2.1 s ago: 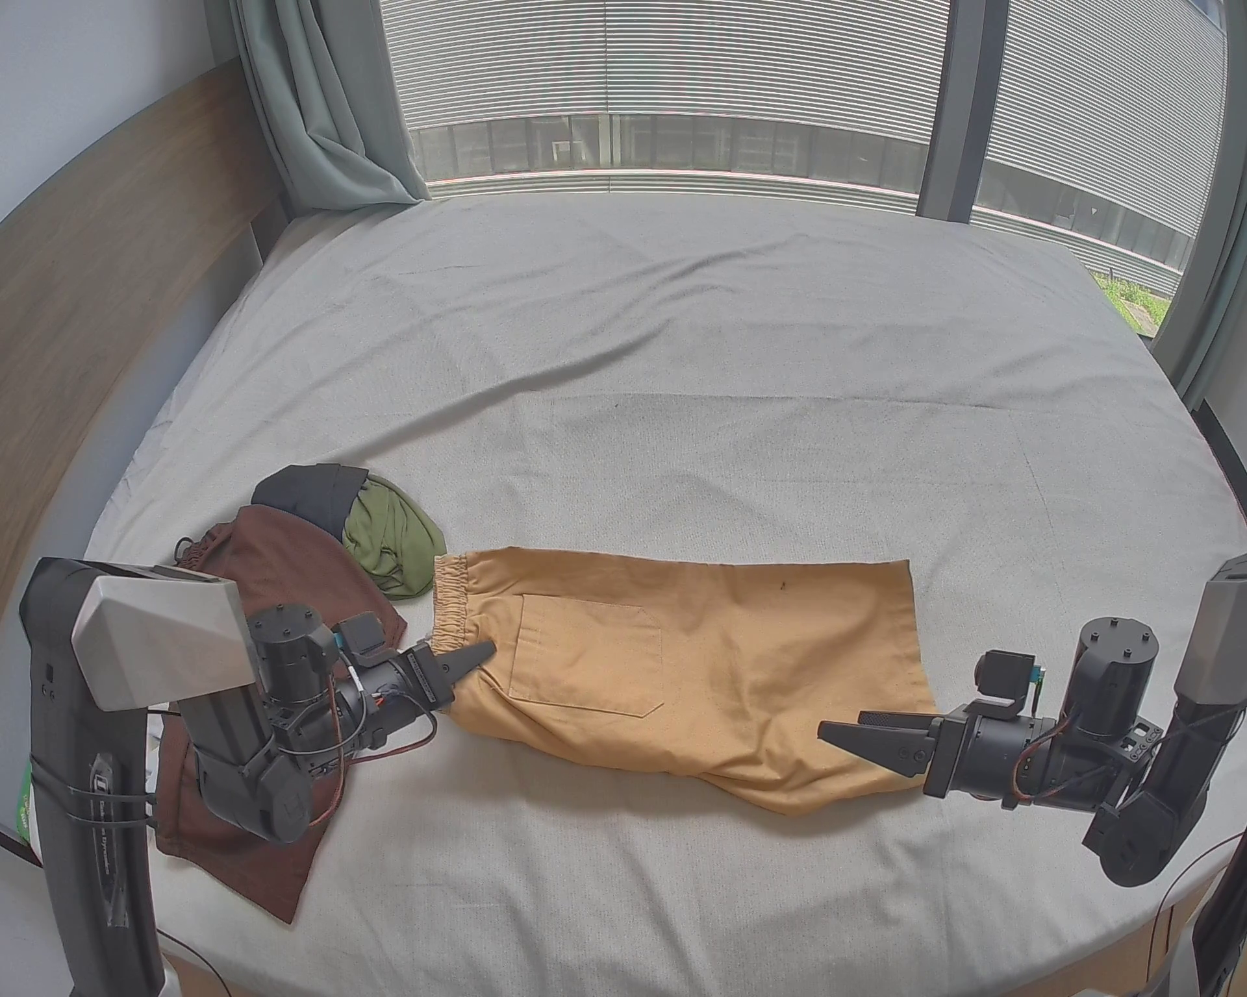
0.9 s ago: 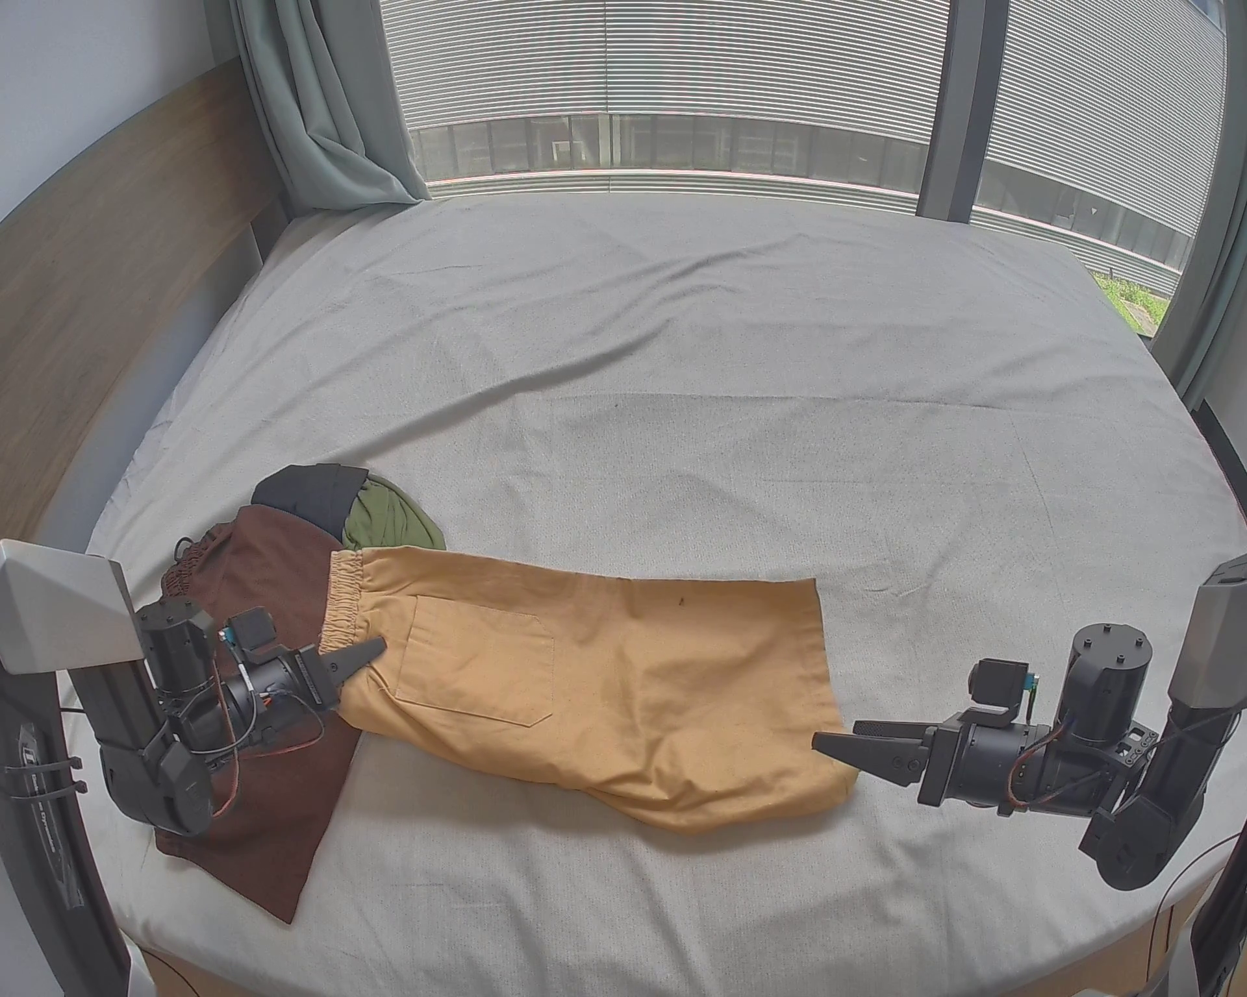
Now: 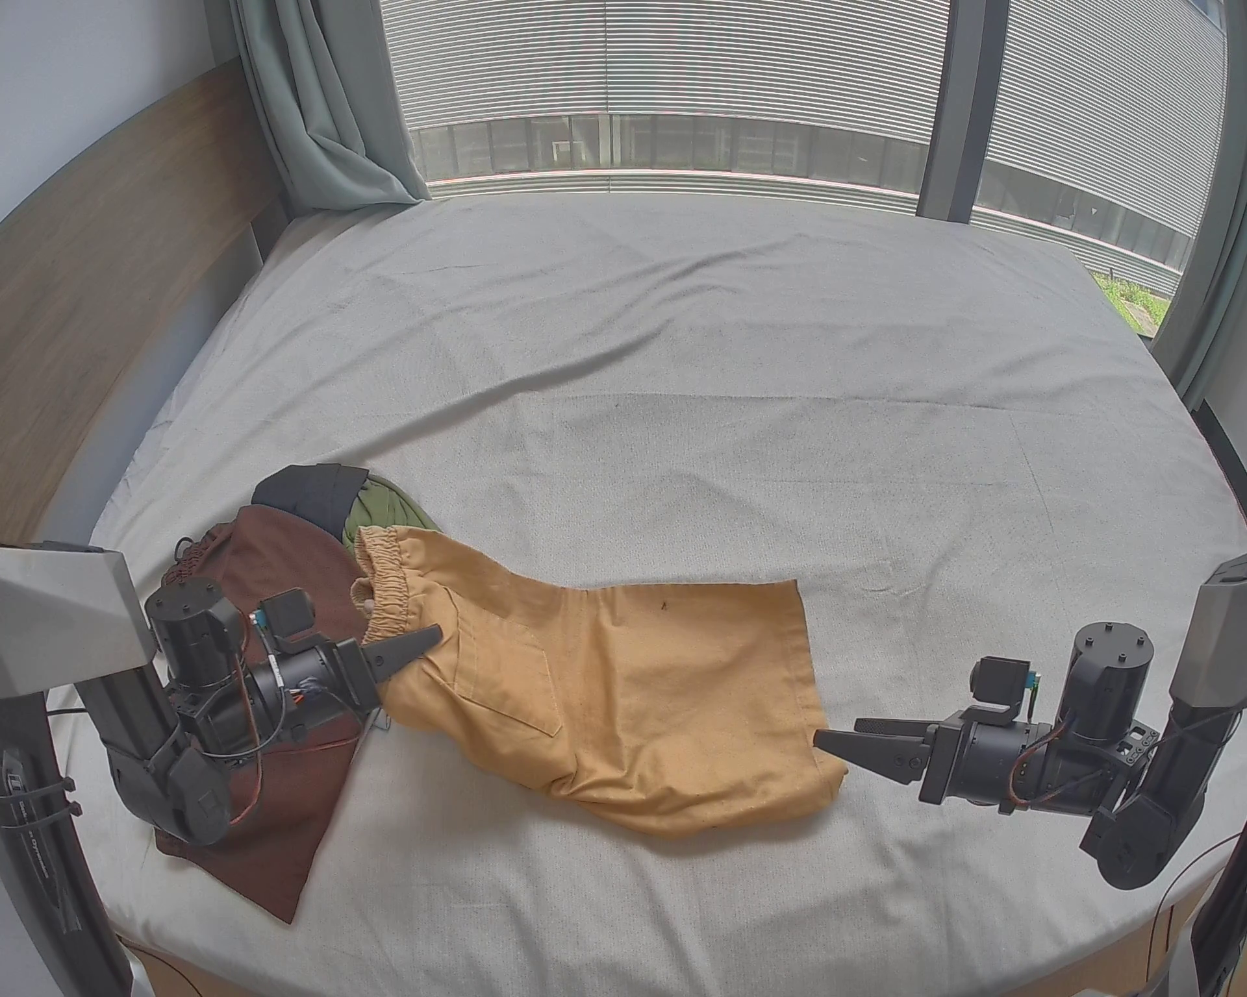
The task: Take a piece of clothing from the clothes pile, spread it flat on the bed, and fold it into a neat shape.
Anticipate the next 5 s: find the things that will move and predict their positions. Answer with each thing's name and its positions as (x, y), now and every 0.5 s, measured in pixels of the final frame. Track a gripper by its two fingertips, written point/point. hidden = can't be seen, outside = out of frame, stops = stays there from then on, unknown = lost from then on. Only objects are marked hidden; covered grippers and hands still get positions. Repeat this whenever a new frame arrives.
tan shorts: (600, 682) (631, 683) (643, 680) (666, 682) (688, 687) (698, 697) (701, 704) stops
robot's left gripper: (432, 636)/(440, 635) (503, 623)/(512, 623) (536, 614)/(545, 614) (595, 616)/(605, 617) (666, 631)/(676, 632) (702, 658)/(713, 660) (698, 669)/(755, 680) (665, 679)/(730, 700) (544, 616)/(610, 644) (437, 596)/(498, 651) (360, 614)/(414, 686)
robot's right gripper: (818, 734)/(858, 721) (820, 730)/(860, 717) (824, 724)/(864, 711) (840, 696)/(877, 687) (850, 676)/(885, 672) (855, 669)/(889, 665) (856, 669)/(889, 665) (850, 682)/(885, 676) (843, 696)/(878, 688) (837, 705)/(873, 696) (828, 720)/(866, 711)

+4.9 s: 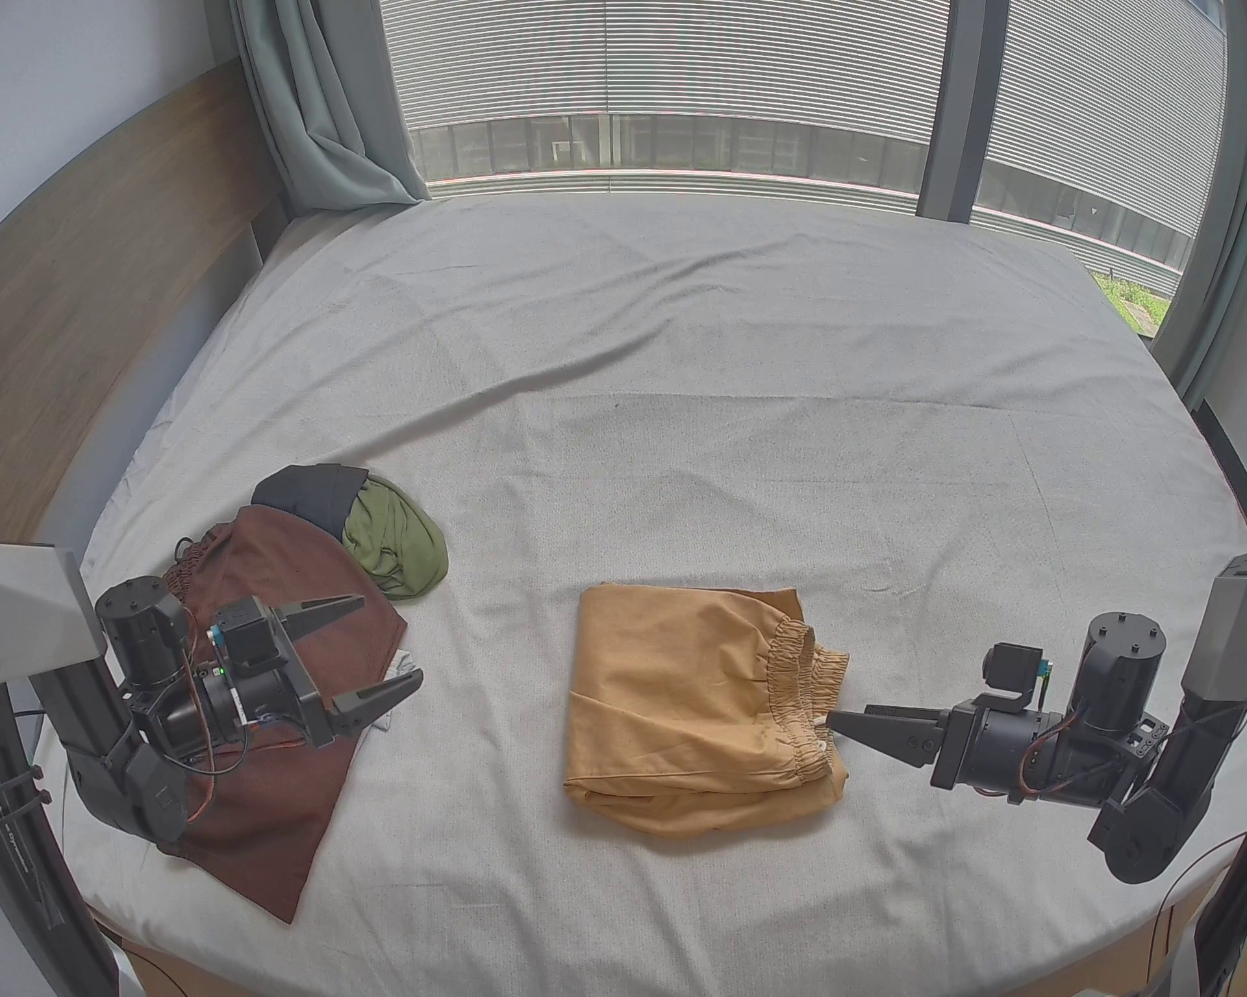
tan shorts: (701, 707) (701, 707) (701, 707) (701, 707) (700, 707) (696, 707) (688, 701) (682, 679) (678, 635) (675, 591) (664, 544)
robot's left gripper: (365, 604)/(420, 676) (346, 622)/(396, 692) stops
robot's right gripper: (830, 716)/(868, 707) (820, 732)/(861, 727) (800, 761)/(849, 759) (787, 765)/(835, 772) (746, 719)/(793, 745) (754, 732)/(773, 743) (750, 737)/(761, 742) (726, 691)/(737, 696) (716, 637)/(725, 641) (709, 561)/(716, 565) (710, 489)/(716, 494)

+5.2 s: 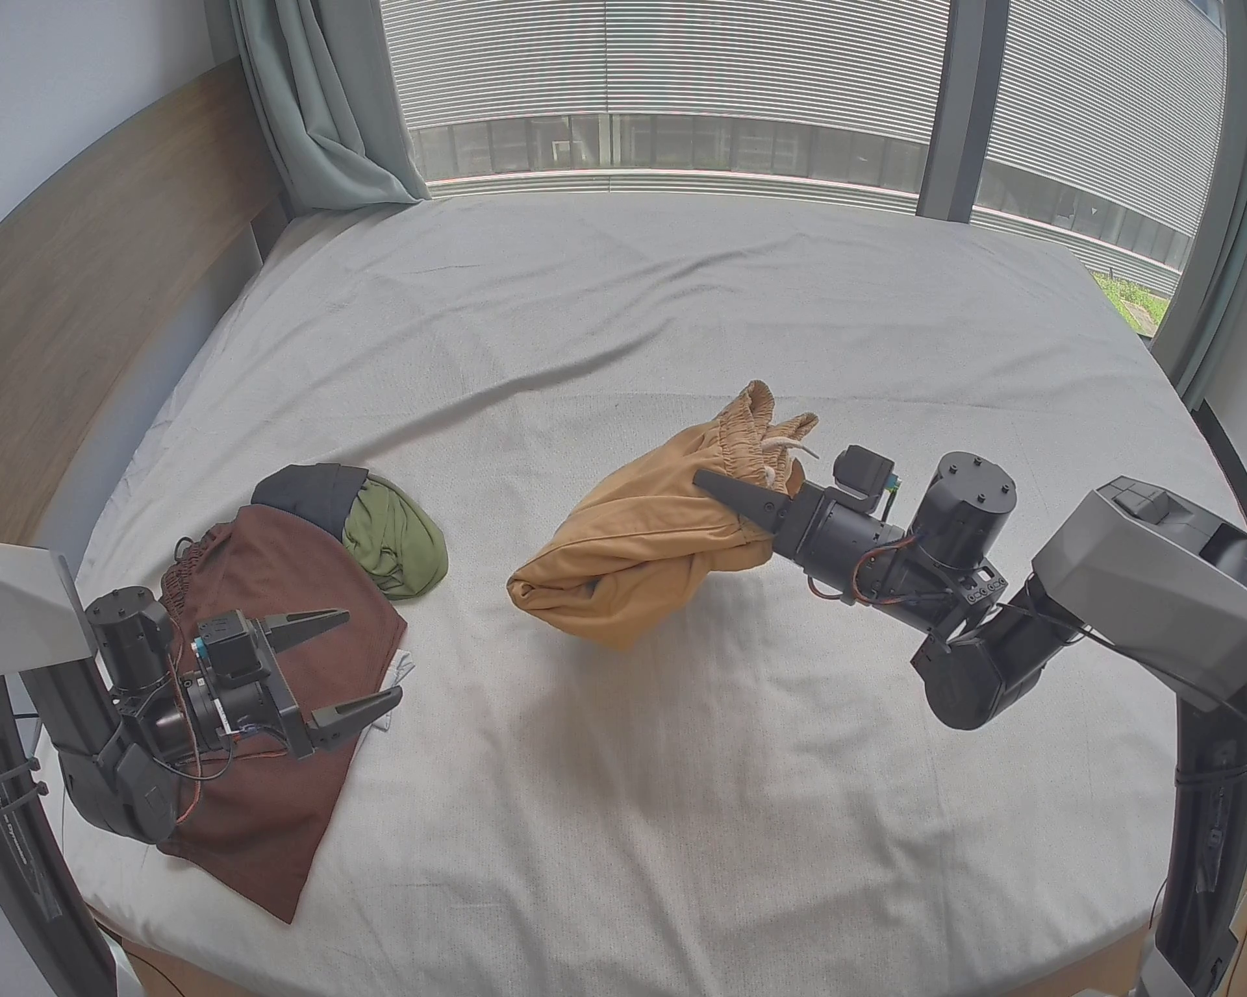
robot's left gripper: (349, 618)/(398, 692) (355, 626)/(403, 702) (358, 628)/(406, 704) (358, 631)/(406, 706) (360, 638)/(407, 713) (361, 640)/(408, 715) (360, 639)/(407, 713) (363, 638)/(410, 714) (364, 637)/(411, 713) (364, 636)/(411, 712) (379, 647)/(425, 729)
robot's right gripper: (699, 474)/(705, 479) (683, 487)/(690, 491) (681, 478)/(688, 483) (673, 400)/(679, 405) (684, 447)/(691, 452) (708, 527)/(715, 531) (697, 537)/(733, 554) (685, 639)/(730, 642) (656, 513)/(697, 524) (680, 515)/(718, 528) (698, 510)/(737, 523)

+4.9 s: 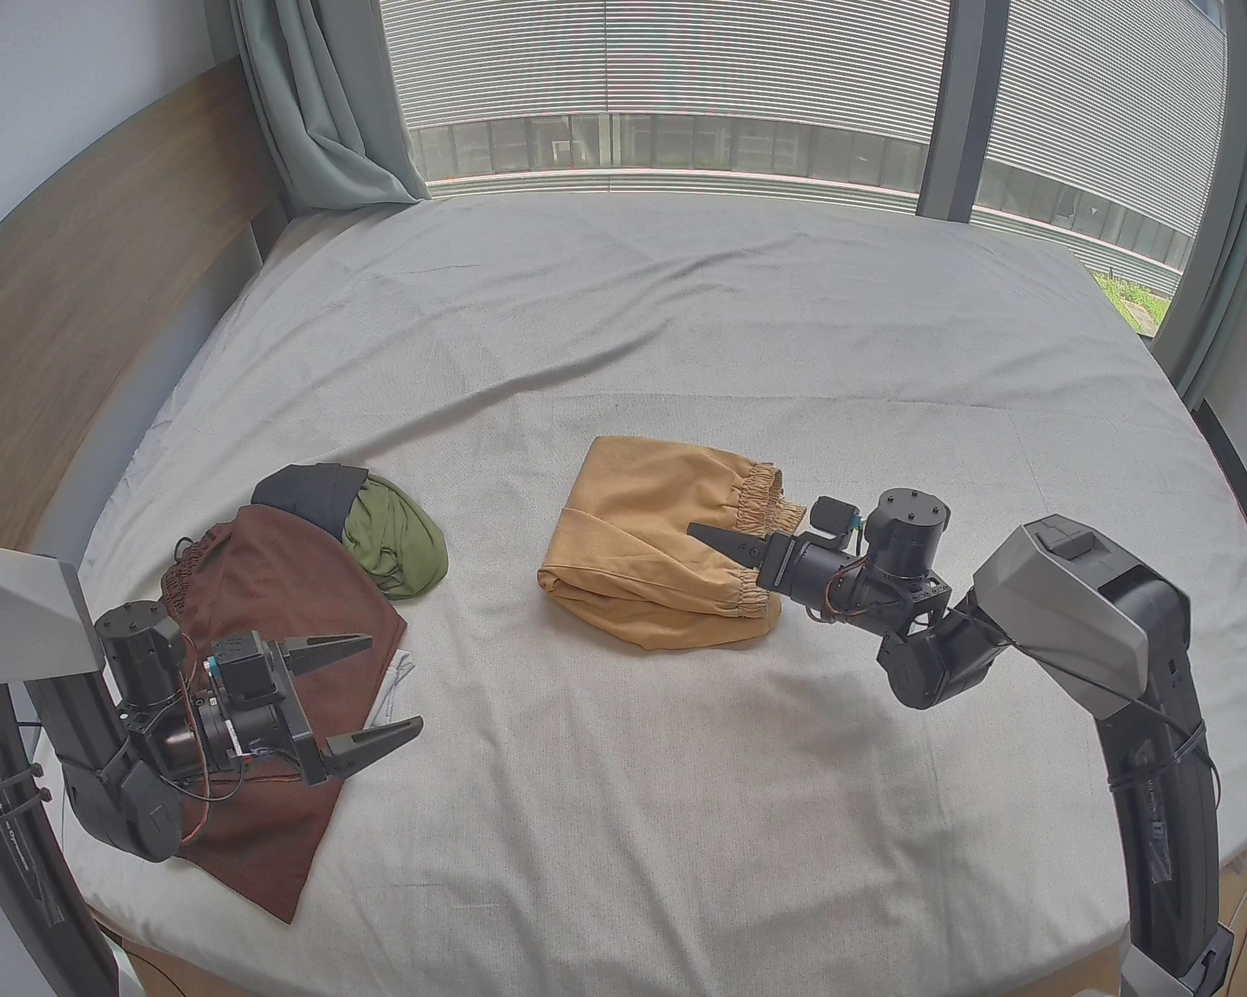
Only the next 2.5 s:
robot's left gripper: (372, 644)/(418, 723) (426, 661)/(469, 766) (461, 713)/(503, 889) (303, 697)/(363, 899) (149, 808)/(229, 936) (63, 833)/(154, 887)
robot's right gripper: (693, 525)/(732, 537) (775, 455)/(817, 461) (1043, 470)/(1063, 445) (1212, 732)/(1217, 635) (1174, 819)/(1231, 759) (1169, 837)/(1235, 789)

